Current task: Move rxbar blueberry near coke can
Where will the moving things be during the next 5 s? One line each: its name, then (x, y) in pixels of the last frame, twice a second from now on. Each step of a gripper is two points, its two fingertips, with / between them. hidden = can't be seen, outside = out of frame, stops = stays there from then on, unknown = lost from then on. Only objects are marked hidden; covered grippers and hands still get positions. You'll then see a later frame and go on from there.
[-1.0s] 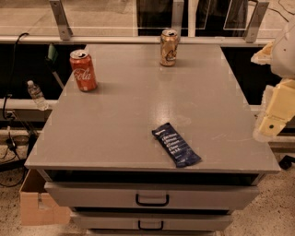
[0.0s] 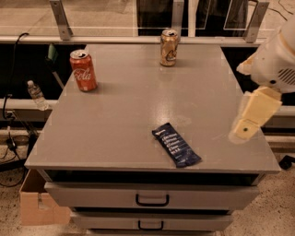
dark blue rxbar blueberry: (176, 145) (176, 145) (176, 145) (176, 145) (176, 145) (176, 145) (177, 144) (182, 140) (197, 127) (215, 116) (212, 112)
robot gripper with yellow fingers: (236, 140)/(238, 69) (209, 147)/(220, 86) (183, 154)/(201, 102) (164, 160)/(187, 116) (159, 164)/(181, 125) (165, 154)/(177, 134) (169, 150)/(178, 138) (173, 146)/(183, 134) (189, 134)/(198, 122) (206, 123)/(215, 110) (204, 118)/(213, 106)

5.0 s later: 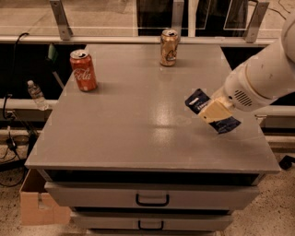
dark blue rxbar blueberry: (212, 112) (186, 93) (159, 82) (137, 76) (125, 75) (119, 77) (116, 78) (115, 86) (115, 89) stops
robot gripper with yellow fingers: (204, 118)/(213, 106) (179, 100)/(187, 88) (153, 88)/(160, 77) (132, 82)/(138, 71) (120, 81)/(127, 70) (114, 83)/(121, 72) (112, 85)/(118, 73) (108, 94)/(119, 71) (106, 100)/(121, 65) (126, 97)/(142, 63) (146, 94)/(164, 60)

